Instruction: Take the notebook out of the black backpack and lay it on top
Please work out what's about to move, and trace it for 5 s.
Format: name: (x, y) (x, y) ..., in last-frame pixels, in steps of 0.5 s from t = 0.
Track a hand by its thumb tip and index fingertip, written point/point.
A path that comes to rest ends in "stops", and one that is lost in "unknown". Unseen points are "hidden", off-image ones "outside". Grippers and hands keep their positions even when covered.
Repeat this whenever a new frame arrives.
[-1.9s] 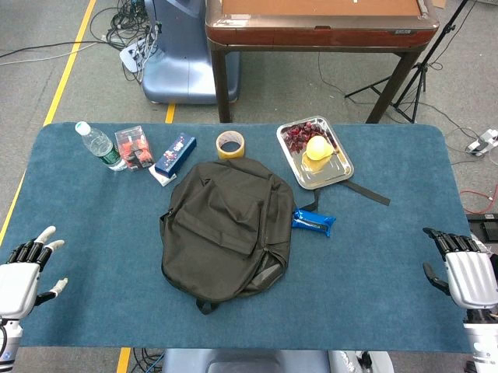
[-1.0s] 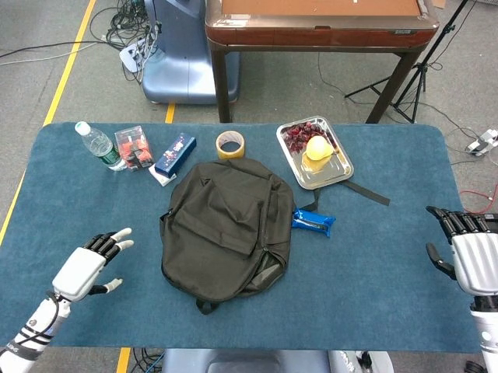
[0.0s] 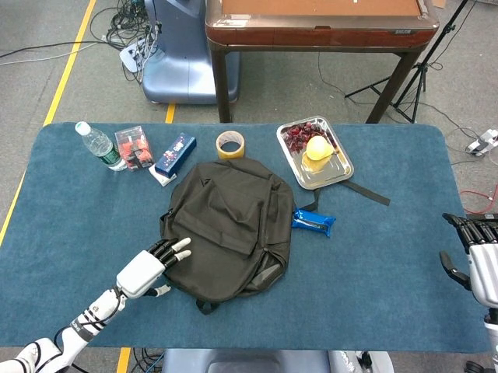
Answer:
left robot hand: (170, 288)/(191, 253) (182, 279)/(198, 248) (190, 271)/(202, 254) (194, 255)/(201, 244) (207, 232)/(214, 221) (216, 216)/(224, 208) (220, 211)/(227, 205) (219, 203)/(226, 197) (216, 199)/(223, 194) (214, 197)/(221, 191) (213, 194)/(219, 189)
right robot hand: (441, 253)/(443, 215) (447, 254)/(449, 216) (450, 255)/(453, 218) (437, 256)/(437, 219) (362, 281)/(345, 248) (309, 312)/(285, 285) (282, 309)/(261, 282) (261, 296)/(240, 274) (254, 279)/(234, 260) (244, 276)/(226, 260) (237, 270)/(218, 254)

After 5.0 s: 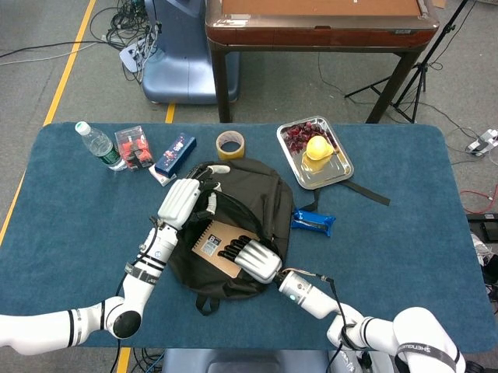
tan spiral notebook: (230, 244) (230, 244) (227, 241) (224, 237) (223, 234) (221, 233) (218, 236) (219, 243) (225, 253) (251, 248) (303, 225)
left robot hand: (213, 194)/(219, 189) (212, 193)/(218, 187) (209, 191)/(215, 186) (208, 191)/(215, 186) (207, 189)/(213, 184) (205, 186)/(211, 182) (202, 185)/(208, 180) (202, 186)/(208, 180) (201, 187)/(207, 182) (200, 191)/(205, 185) (195, 203)/(202, 189)
right robot hand: (237, 270)/(218, 254) (235, 267)/(217, 252) (230, 264)/(212, 251) (228, 259)/(212, 249) (229, 254)/(218, 247) (231, 250)/(221, 243) (235, 250)/(227, 243) (242, 250)/(235, 242) (254, 250)/(247, 241) (287, 246)/(281, 236) (338, 224)/(334, 214)

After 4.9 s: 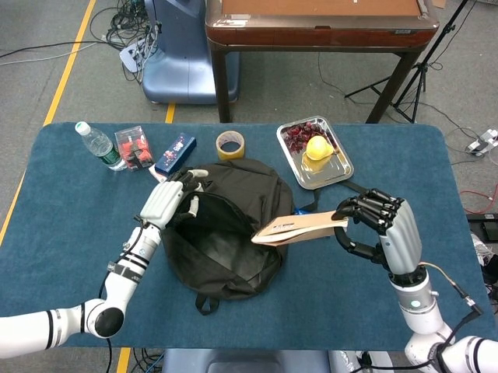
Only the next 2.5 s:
tan spiral notebook: (300, 228) (315, 211) (310, 200) (286, 198) (246, 225) (244, 225)
left robot hand: (196, 197)/(202, 190) (193, 225)/(200, 189) (181, 239)/(185, 184) (173, 237)/(173, 182) (161, 237)/(158, 181) (139, 221)/(128, 163)
right robot hand: (338, 228)/(333, 218) (341, 207)/(338, 197) (329, 197)/(327, 185) (302, 194)/(298, 181) (313, 218)/(296, 163) (343, 212)/(335, 166)

